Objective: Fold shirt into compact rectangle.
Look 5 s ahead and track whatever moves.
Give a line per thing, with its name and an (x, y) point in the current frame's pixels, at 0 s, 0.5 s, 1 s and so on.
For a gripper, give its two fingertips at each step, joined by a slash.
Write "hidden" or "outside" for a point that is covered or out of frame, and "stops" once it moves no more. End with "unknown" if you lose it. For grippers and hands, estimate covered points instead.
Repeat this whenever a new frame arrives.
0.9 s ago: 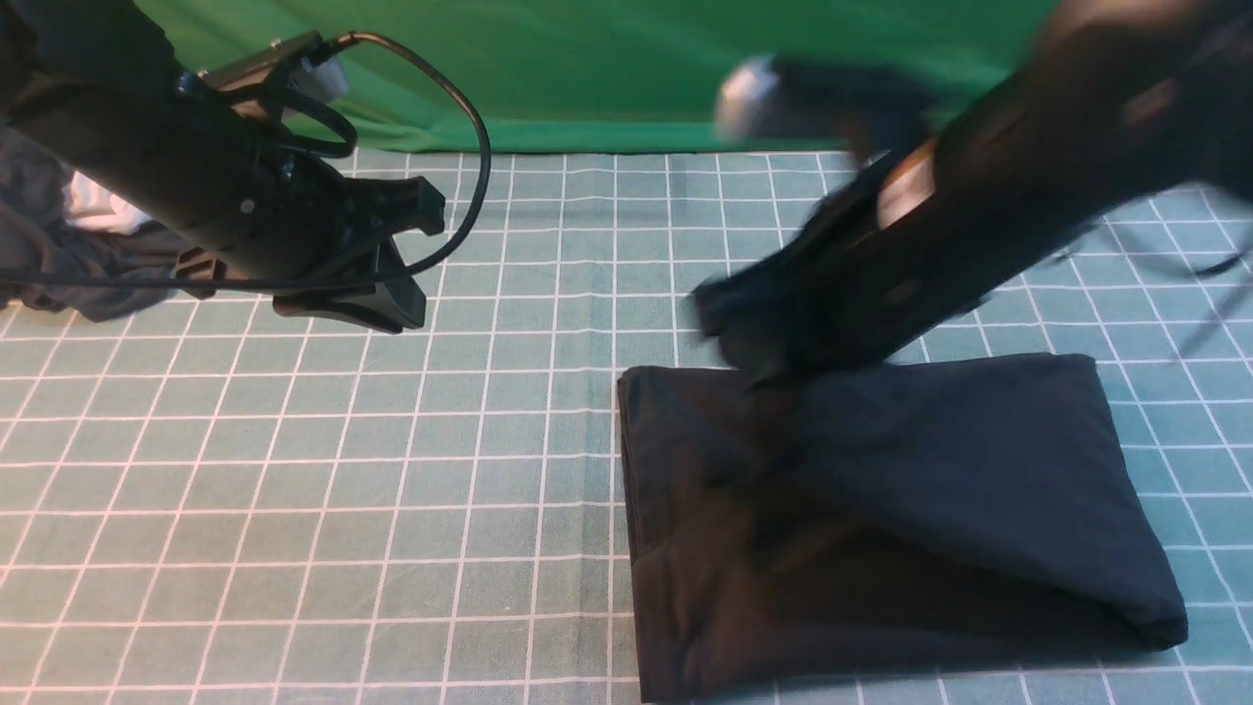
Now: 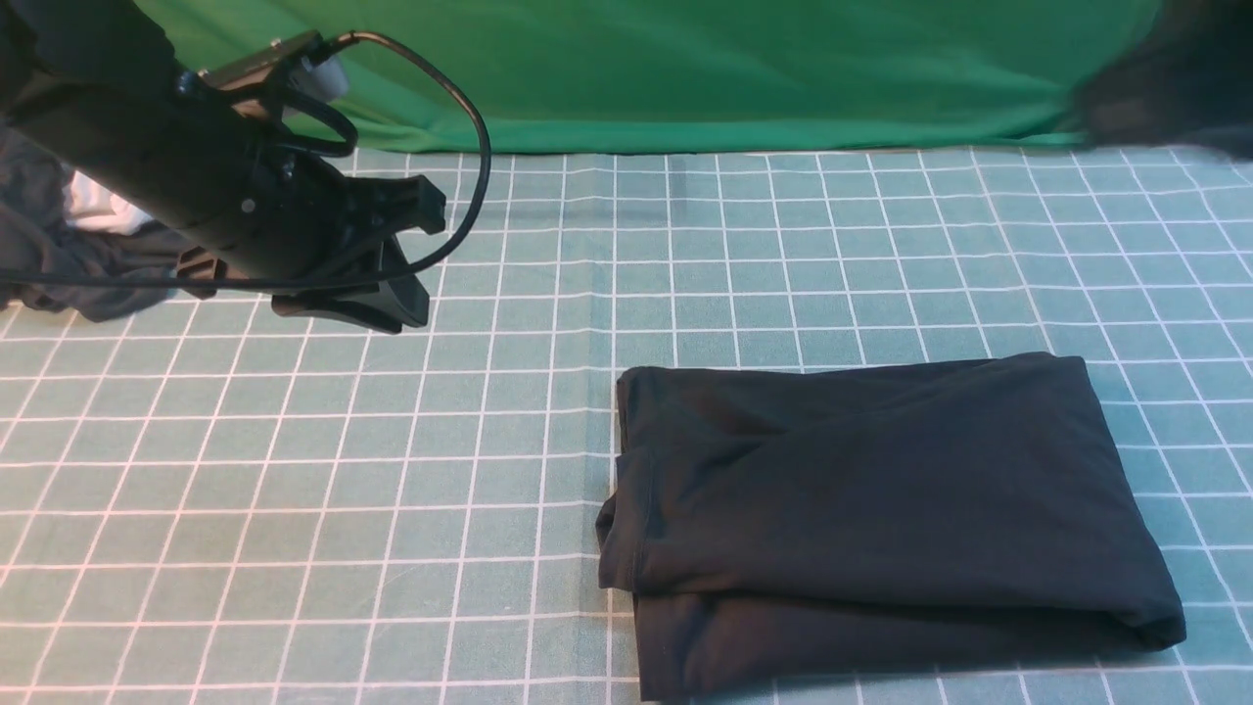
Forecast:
robot's left gripper: (404, 312)/(416, 310) (403, 308)/(417, 305) (403, 297)/(418, 294) (406, 301)/(422, 298) (406, 307)/(424, 304) (402, 323)/(420, 319) (314, 279)/(335, 278) (122, 399)/(124, 400) (113, 518)/(116, 519) (79, 553)/(82, 554) (29, 595)/(32, 595)
robot's right gripper: (1110, 107)/(1114, 106) outside outside outside outside outside outside stops

